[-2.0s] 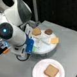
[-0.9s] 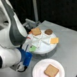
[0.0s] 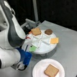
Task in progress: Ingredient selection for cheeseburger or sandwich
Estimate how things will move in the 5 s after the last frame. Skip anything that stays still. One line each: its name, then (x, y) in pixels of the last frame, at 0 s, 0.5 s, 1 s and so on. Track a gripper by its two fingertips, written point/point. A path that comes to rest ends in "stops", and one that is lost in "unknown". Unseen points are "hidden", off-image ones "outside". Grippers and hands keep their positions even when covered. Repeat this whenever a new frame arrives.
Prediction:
gripper: (27, 56)/(31, 46) (28, 55)/(32, 45) (27, 52)/(30, 43) (27, 52)/(31, 43) (28, 52)/(32, 43) (28, 51)/(32, 42) (28, 51)/(31, 42) (28, 52)/(31, 43) (28, 52)/(31, 42) (29, 51)/(32, 42) (29, 51)/(32, 42)

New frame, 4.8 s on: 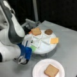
green lettuce leaf: (32, 48) (32, 48) (33, 48) (33, 48) (32, 46) (31, 45) (32, 46) (35, 47) (38, 52) (39, 55) (41, 58)
gripper: (29, 51)/(32, 42) (30, 50)/(32, 44) (31, 47)/(31, 47) (31, 47)/(31, 47) (30, 46)/(30, 46) (29, 45)/(29, 45) (30, 46)/(30, 45) (33, 47)/(33, 47) (36, 52)/(36, 51) (37, 55)/(37, 54) (39, 57)/(39, 57)

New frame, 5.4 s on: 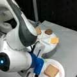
green lettuce leaf: (43, 60) (44, 63) (47, 66) (48, 68) (49, 69) (50, 69) (51, 70) stops
gripper: (41, 60)/(41, 59) (43, 63)/(43, 62) (45, 65)/(45, 65) (46, 67)/(46, 67) (48, 68)/(49, 68) (49, 69)/(49, 69) (50, 69)/(50, 69) (50, 69)/(50, 69) (50, 70)/(50, 68) (48, 73)/(52, 66) (47, 75)/(52, 65)

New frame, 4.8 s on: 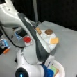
gripper: (47, 75)/(52, 64) (46, 75)/(51, 64) (46, 70)/(50, 60) (44, 69)/(49, 58) (44, 59)/(49, 48) (41, 51)/(46, 42) (37, 45)/(43, 38) (39, 40)/(45, 33) (39, 39)/(45, 33) (37, 40)/(43, 34) (37, 41)/(43, 35)

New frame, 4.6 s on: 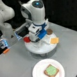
brown bread slice: hidden hidden hidden hidden hidden hidden hidden hidden hidden (31, 34) (29, 36)
brown meat patty: (49, 32) (49, 32) (49, 32) (49, 32) (49, 32) (48, 32) (48, 32) (47, 31) (45, 31) (44, 31) hidden
yellow cheese slice: (55, 41) (55, 41) (55, 41) (55, 41) (55, 41) (54, 41) (54, 40) (54, 39) (54, 38) (54, 36) (53, 35)
red tomato slice: (27, 40) (27, 40) (27, 40) (27, 40) (27, 40) (27, 40) (27, 40) (27, 42) (27, 43) (28, 44) (29, 46)
gripper: (37, 40)/(43, 34) (36, 41)/(42, 35) (37, 41)/(43, 35) (37, 42)/(43, 36) (37, 42)/(43, 37) (37, 43)/(43, 37) (38, 43)/(43, 37) (39, 43)/(43, 37) (40, 43)/(42, 36) (40, 43)/(41, 37) (41, 43)/(40, 37)

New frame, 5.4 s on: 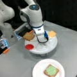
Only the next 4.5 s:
brown bread slice: (29, 36) (29, 37) (28, 37) (28, 38) (28, 38) (28, 38) stops
yellow cheese slice: (52, 34) (51, 33) stops
red tomato slice: (29, 47) (30, 48) (30, 48) (31, 48) (31, 48) (31, 48) (31, 48) stops
gripper: (41, 43)/(39, 37) (42, 43)/(39, 37) (42, 43)/(39, 37) (42, 43)/(38, 37) (42, 43)/(39, 37) (42, 43)/(39, 37) (41, 43)/(39, 37) (41, 42)/(39, 37) (41, 40)/(39, 35) (39, 38)/(37, 32)

